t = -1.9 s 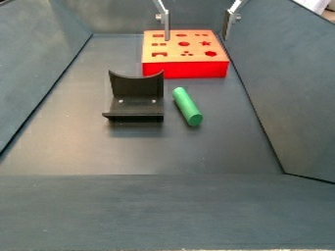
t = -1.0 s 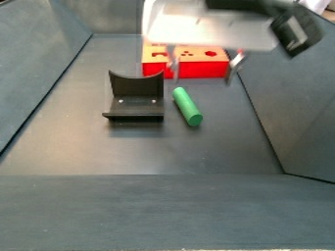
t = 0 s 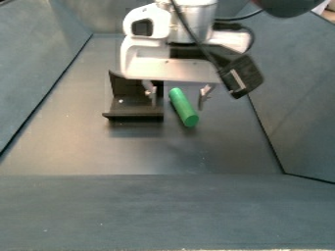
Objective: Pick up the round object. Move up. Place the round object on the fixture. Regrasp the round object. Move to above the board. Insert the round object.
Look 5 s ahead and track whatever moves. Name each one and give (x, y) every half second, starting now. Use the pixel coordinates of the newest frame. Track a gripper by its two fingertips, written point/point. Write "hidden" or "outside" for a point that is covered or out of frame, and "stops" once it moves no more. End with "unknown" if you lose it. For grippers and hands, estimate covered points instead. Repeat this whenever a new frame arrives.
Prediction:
green cylinder: (184, 107) (184, 107) (185, 107) (185, 107) (184, 108) (186, 108) (195, 106) (197, 106) (199, 100) (200, 80) (204, 55)
gripper: (156, 106)/(195, 108) (154, 110)/(192, 111) (169, 112)/(207, 114) (174, 111)/(212, 113) (175, 117)/(212, 119) (182, 119)/(205, 120) (186, 119)/(203, 120) (188, 120)/(206, 121) (189, 114)/(207, 115) (190, 97)/(209, 98) (192, 71)/(213, 73)

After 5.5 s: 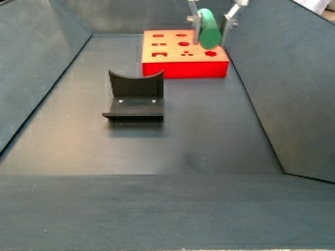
green cylinder: (208, 29) (187, 10) (169, 4) (153, 6) (139, 13) (133, 20) (134, 25) hidden hidden (130, 89) (130, 89)
gripper: (195, 41)/(218, 44) (176, 20)/(196, 21) (158, 14)/(178, 15) (143, 14)/(162, 15) (127, 29)/(148, 30) (122, 33)/(143, 32) (126, 57)/(146, 56) (128, 87)/(145, 87) (127, 105)/(143, 105) (113, 93)/(152, 93) (108, 68)/(150, 68)

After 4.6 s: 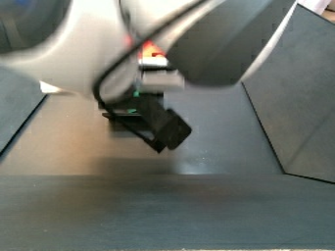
gripper: (112, 89)/(151, 89) (107, 63)/(150, 63) (108, 21)/(152, 19) (110, 9)/(153, 5) (109, 11)/(153, 6) (109, 10)/(155, 7) (110, 8)/(156, 7) (109, 6)/(156, 4) (113, 27)/(158, 23) (118, 59)/(159, 55) (120, 80)/(158, 76)

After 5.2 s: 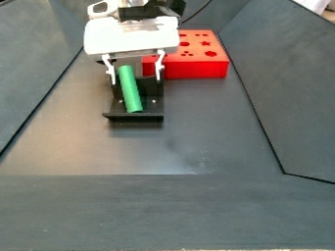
green cylinder: (130, 89) (131, 83) (133, 67) (129, 38) (124, 8) hidden hidden hidden hidden hidden hidden
gripper: (120, 86)/(157, 82) (127, 85)/(150, 83) (126, 62)/(143, 60) (120, 28)/(139, 26) outside outside outside outside outside outside outside

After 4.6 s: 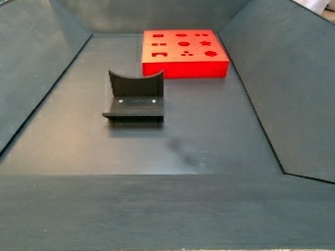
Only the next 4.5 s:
green cylinder: hidden hidden (184, 0) (182, 2) (179, 12) (179, 20) (181, 24) (183, 25) (184, 28) (185, 35)
gripper: outside outside outside outside (172, 5)/(185, 6) (173, 15)/(186, 15) (173, 19)/(186, 19) (177, 19)/(190, 19) (177, 20)/(190, 20) (178, 28)/(190, 29)

